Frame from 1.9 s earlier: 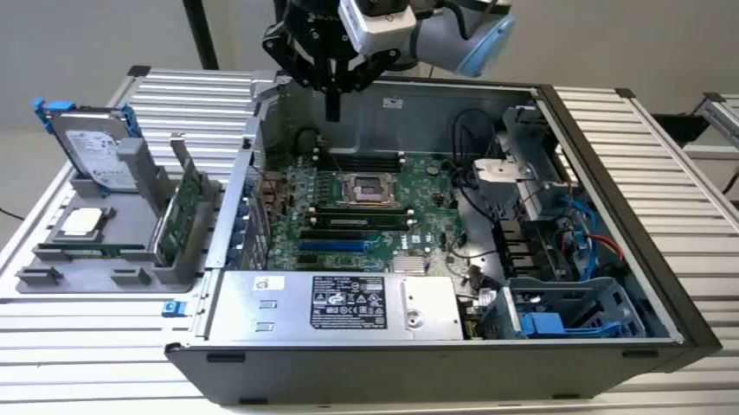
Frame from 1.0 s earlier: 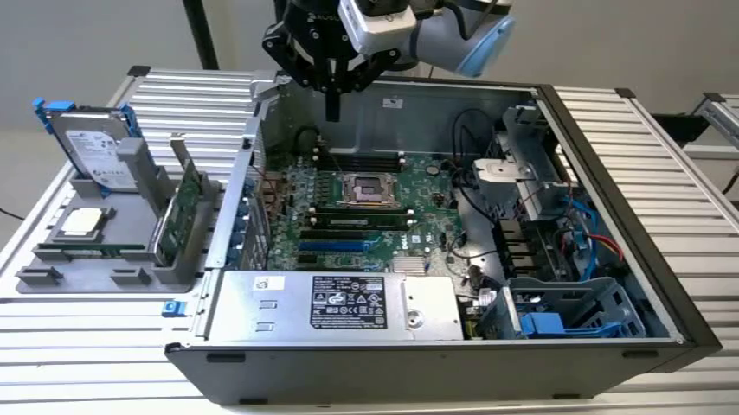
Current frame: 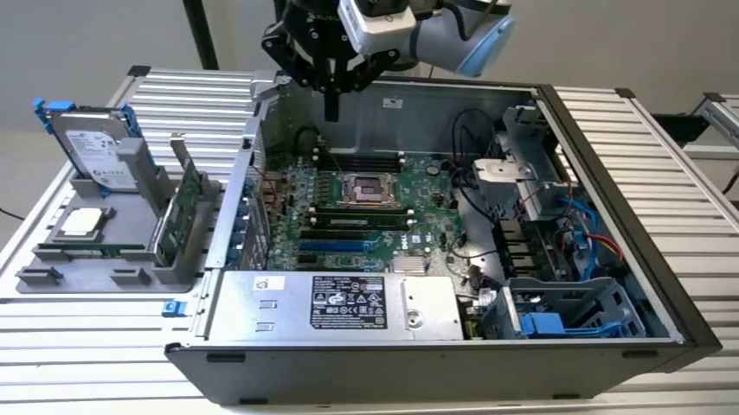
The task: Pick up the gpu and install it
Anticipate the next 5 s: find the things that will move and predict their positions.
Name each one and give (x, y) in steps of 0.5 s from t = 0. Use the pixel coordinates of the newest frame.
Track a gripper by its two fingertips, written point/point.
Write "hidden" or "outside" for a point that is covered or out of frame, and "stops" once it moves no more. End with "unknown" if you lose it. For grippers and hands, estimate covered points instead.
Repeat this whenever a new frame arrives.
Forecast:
gripper: (332, 118)/(332, 118) (331, 118)/(331, 118) (330, 118)/(330, 118) (326, 118)/(326, 118) (320, 118)/(320, 118) (315, 118)/(315, 118) (310, 117)/(310, 117) (307, 117)/(307, 117) (302, 117)/(302, 117) (299, 117)/(299, 117) (295, 117)/(295, 117)

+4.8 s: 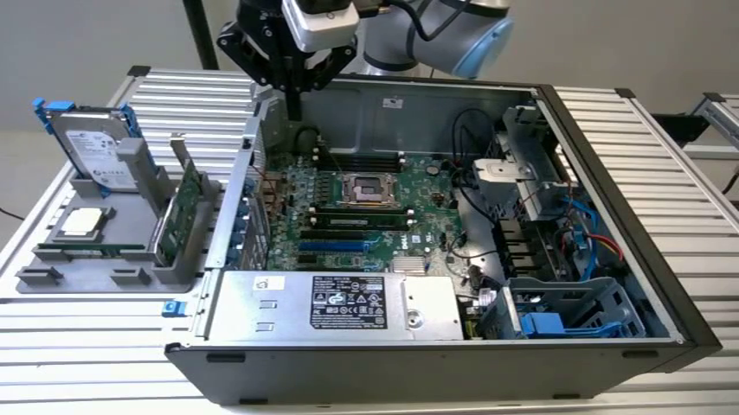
gripper: (296, 117)/(296, 117) (293, 117)/(293, 117) (289, 117)/(289, 117) (285, 117)/(285, 117) (282, 117)/(282, 117) (278, 117)/(278, 117) (274, 116)/(274, 116) (271, 116)/(271, 116) (267, 116)/(267, 116) (263, 116)/(263, 116) (260, 116)/(260, 116)

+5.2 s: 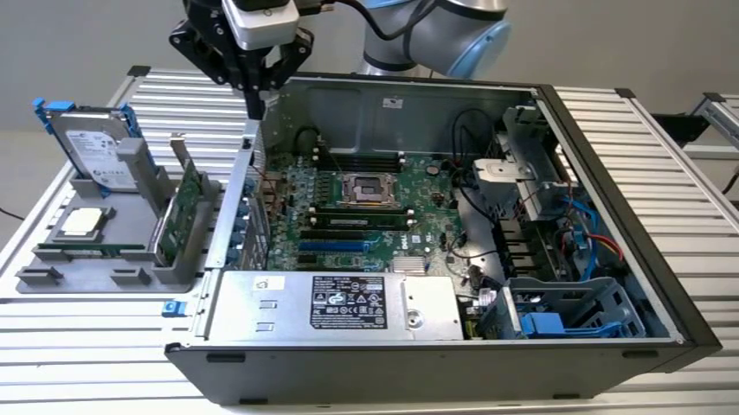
gripper: (258, 116)/(258, 116) (255, 116)/(255, 116) (251, 116)/(251, 116) (248, 116)/(248, 116) (244, 116)/(244, 116) (240, 116)/(240, 116) (236, 115)/(236, 115) (232, 115)/(232, 115) (229, 115)/(229, 115) (225, 115)/(225, 115) (221, 115)/(221, 115)

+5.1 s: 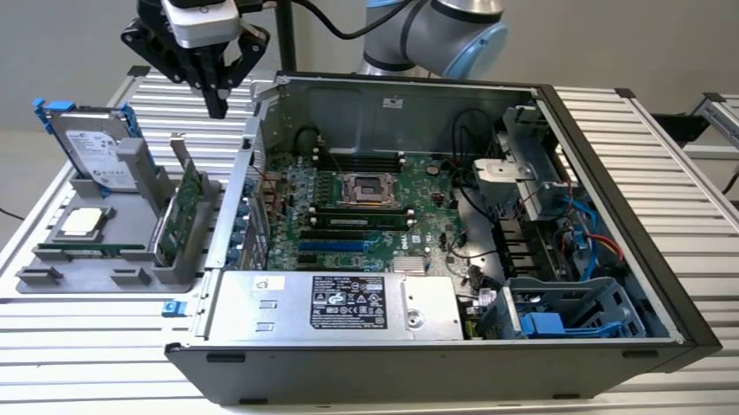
gripper: (220, 115)/(220, 115) (217, 115)/(217, 115) (212, 115)/(212, 115) (208, 115)/(208, 115) (204, 115)/(204, 115) (200, 114)/(200, 114) (196, 114)/(196, 114) (192, 114)/(192, 114) (188, 114)/(188, 114) (184, 114)/(184, 114) (179, 114)/(179, 114)

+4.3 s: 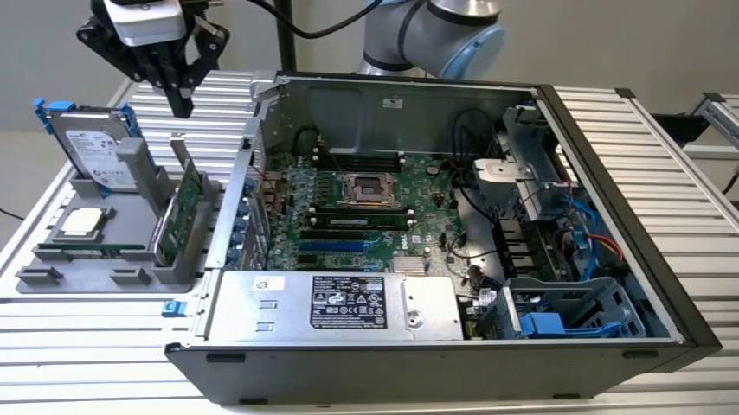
gripper: (185, 114)/(185, 114) (181, 114)/(181, 114) (177, 114)/(177, 114) (172, 114)/(172, 114) (168, 113)/(168, 113) (164, 113)/(164, 113) (160, 113)/(160, 113) (155, 113)/(155, 113) (151, 113)/(151, 113) (146, 113)/(146, 113) (141, 113)/(141, 113)

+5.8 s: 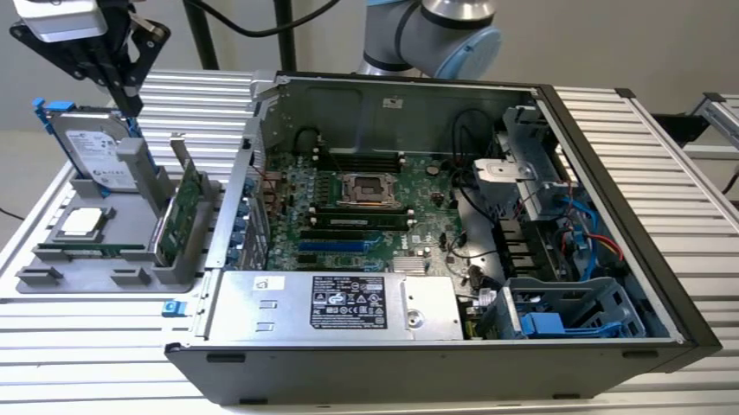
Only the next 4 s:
gripper: (133, 112)/(133, 112) (129, 112)/(129, 112) (128, 112)/(128, 112) (128, 112)/(128, 112) (128, 112)/(128, 112) (165, 105)/(79, 99) stops

